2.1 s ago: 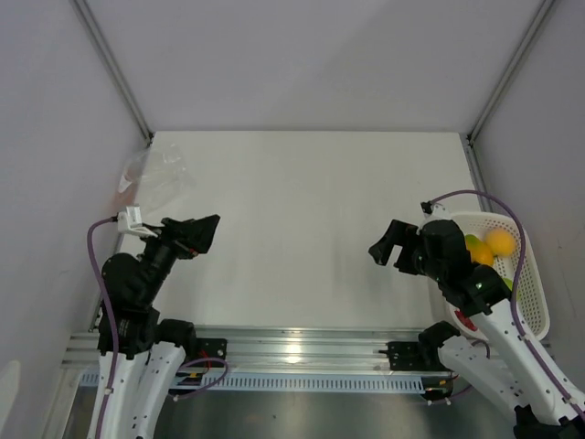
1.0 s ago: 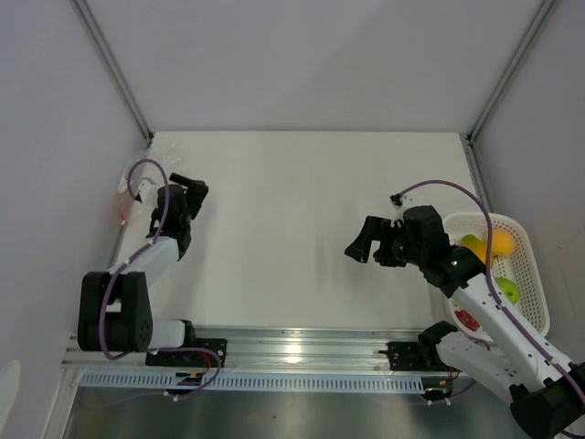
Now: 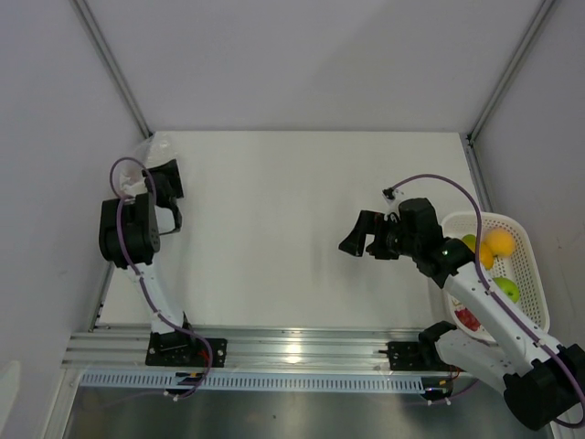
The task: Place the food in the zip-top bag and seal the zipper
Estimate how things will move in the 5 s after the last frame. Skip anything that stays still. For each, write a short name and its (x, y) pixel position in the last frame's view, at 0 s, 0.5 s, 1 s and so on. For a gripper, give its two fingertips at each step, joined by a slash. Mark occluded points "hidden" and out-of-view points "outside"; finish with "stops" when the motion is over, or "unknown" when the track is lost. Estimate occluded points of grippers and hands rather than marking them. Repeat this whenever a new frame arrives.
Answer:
clear zip-top bag with orange zipper: (148, 168) (176, 165) (223, 163) (273, 199) (306, 230) (305, 230) (305, 230) (311, 230) (324, 232) (329, 233) (329, 233)
robot's left gripper: (177, 179)/(173, 161) (172, 175)/(172, 175) (226, 172)/(226, 172) (267, 226)/(267, 226) (237, 240)/(257, 233) (256, 222)/(270, 213) (263, 216)/(277, 208) (264, 218)/(278, 208) (287, 223)/(290, 221) (294, 226)/(296, 225) (287, 220)/(304, 211)
robot's right gripper: (340, 246)/(365, 248) (339, 244)/(364, 246) (343, 247)/(369, 251) (343, 247)/(368, 251) (344, 248)/(370, 254) (348, 252)/(374, 257) (347, 253)/(373, 258) (344, 254)/(370, 259) (344, 255)/(370, 260) (345, 256)/(371, 261) (349, 252)/(376, 260)

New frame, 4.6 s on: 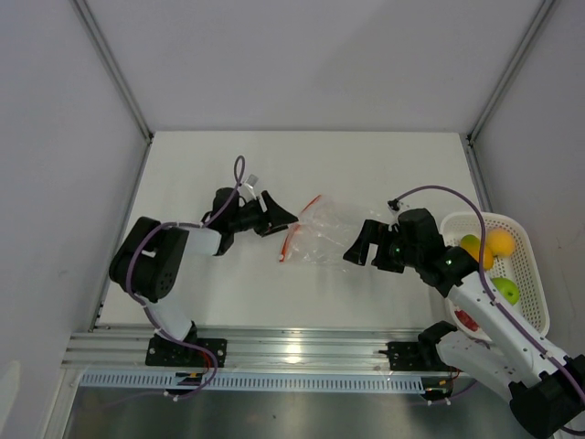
clear zip-top bag with orange zipper: (329, 233) (329, 233) (329, 232) (326, 223) (342, 221) (334, 229) (325, 239) (321, 243) (318, 241) (316, 242) (313, 244)
robot's left gripper: (288, 226)/(297, 218) (285, 223)/(303, 214) (265, 224)/(284, 216) (258, 226)/(276, 220) (253, 235)/(269, 226) (253, 236)/(264, 225) (256, 235)/(264, 235) (261, 238)/(263, 236) (263, 237)/(264, 242) (269, 236)/(270, 241) (281, 243)/(281, 247)
robot's right gripper: (345, 256)/(371, 261) (354, 249)/(382, 258) (353, 250)/(379, 260) (354, 253)/(354, 253) (354, 246)/(354, 246) (350, 261)/(350, 261) (347, 262)/(347, 262) (348, 264)/(348, 264) (348, 254)/(348, 254) (347, 252)/(347, 252) (344, 252)/(344, 252)

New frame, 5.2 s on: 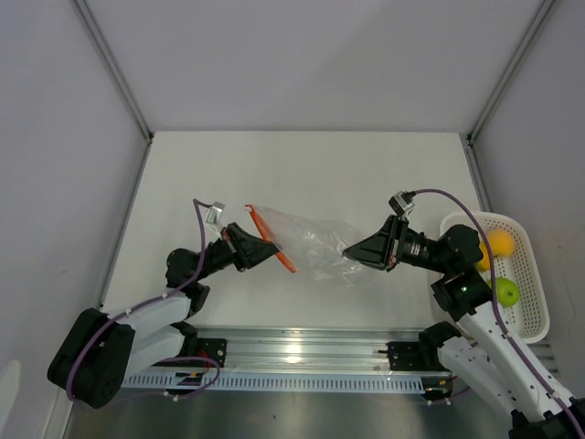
clear zip-top bag with orange zipper: (312, 244) (306, 226) (291, 247) (284, 242) (278, 243) (273, 246) (272, 255) (272, 278) (288, 288) (298, 283) (297, 280)
robot's left gripper: (281, 244)/(281, 245) (275, 224)/(275, 224) (264, 248)/(264, 248) (264, 248)/(264, 248) (268, 249)/(268, 249) (269, 248)/(269, 248) (270, 250)/(270, 250) (270, 251)/(270, 251) (246, 244)/(266, 250) (251, 250)/(268, 255) (262, 257)/(275, 262)
robot's right gripper: (342, 252)/(342, 252) (348, 244)/(361, 248) (365, 237)/(388, 238) (325, 247)/(346, 243) (274, 233)/(287, 230) (254, 231)/(272, 228) (247, 226)/(266, 222) (258, 229)/(258, 229) (270, 239)/(270, 239) (277, 238)/(277, 238) (276, 236)/(276, 236)

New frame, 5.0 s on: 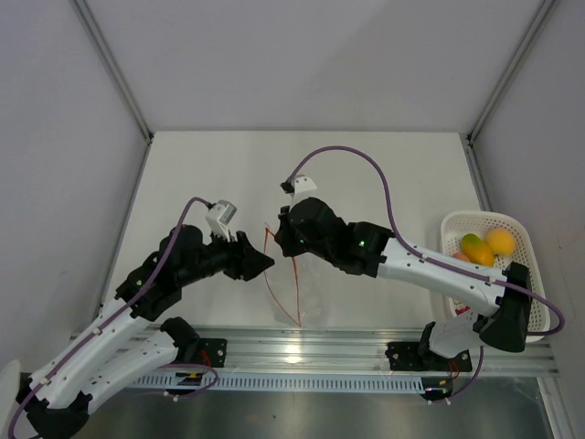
clear zip-top bag with orange zipper: (297, 282) (291, 274) (265, 280) (264, 270) (269, 264) (272, 264) (275, 265) (275, 266) (277, 267) stops
red-orange peach: (460, 266) (460, 266) (460, 266) hidden (460, 266) (460, 266) (460, 266) (458, 266) (454, 261) (452, 232) (346, 251)
robot's left gripper: (260, 255)/(274, 260) (257, 260)/(257, 260) (247, 250)/(247, 250) (266, 251)/(266, 251) (276, 247)/(276, 247) (280, 250)/(280, 250) (281, 251)/(281, 251) (282, 254)/(282, 254) (283, 255)/(283, 255) (285, 255)/(285, 255) (290, 255)/(290, 255)
robot's right gripper: (276, 237)/(276, 237) (288, 229)/(288, 229) (294, 236)/(294, 236) (303, 243)/(325, 241) (398, 218)/(429, 235) (448, 255)/(467, 285) (454, 255)/(469, 285) (451, 250)/(467, 277) (448, 251)/(460, 270) (453, 218)/(468, 237) (328, 240)/(345, 237)

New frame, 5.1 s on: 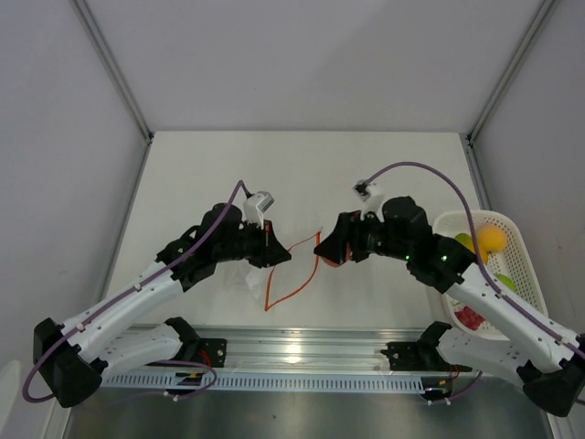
red-orange peach: (334, 253) (306, 255) (257, 260) (258, 259) (260, 259) hidden hidden hidden (260, 259) stops
bunch of red grapes: (473, 313) (473, 313) (473, 313) (473, 313) (473, 313) (473, 313) (473, 313) (471, 310) (468, 298) (468, 256) (403, 232)
robot's right gripper: (316, 249)/(333, 243) (289, 264)/(307, 254) (286, 262)/(313, 249) (342, 221)/(375, 225) (445, 230)/(466, 260) (470, 281)/(479, 312) (464, 287)/(472, 318) (459, 298)/(466, 323) (461, 304)/(462, 306) (476, 259)/(477, 262) (393, 227)/(395, 228)

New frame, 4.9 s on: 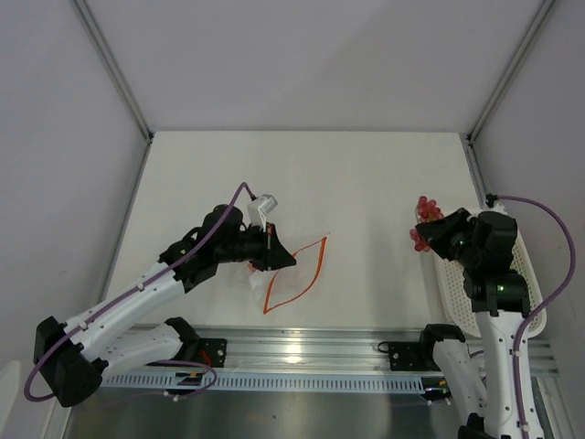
clear zip-top bag with orange zipper: (286, 272) (288, 271) (291, 267) (292, 265) (294, 262) (296, 262) (297, 264) (298, 269) (298, 270) stops
red-orange peach: (261, 262) (261, 262) (265, 260) (267, 259) (282, 262) (282, 270) (284, 276) (288, 276) stops
bunch of red grapes: (427, 224) (324, 258) (316, 278) (323, 279) (314, 267) (313, 261) (308, 264) (299, 272) (296, 274) stops
robot's left gripper: (295, 261)/(295, 261) (297, 260)/(297, 260) (300, 255)/(300, 255) (301, 253)/(301, 253) (301, 249)/(301, 249) (302, 250)/(302, 250) (303, 249)/(303, 249) (303, 250)/(303, 250) (300, 253)/(300, 253) (299, 256)/(299, 256) (298, 259)/(298, 259)
robot's right gripper: (419, 226)/(421, 228) (325, 259)/(327, 259) (311, 285)/(313, 285) (319, 286)/(321, 286) (306, 269)/(309, 270) (307, 257)/(309, 258) (293, 246)/(313, 259) (314, 232)/(344, 242) (390, 200)/(420, 220) (464, 230)/(483, 262) (486, 256)/(495, 290)

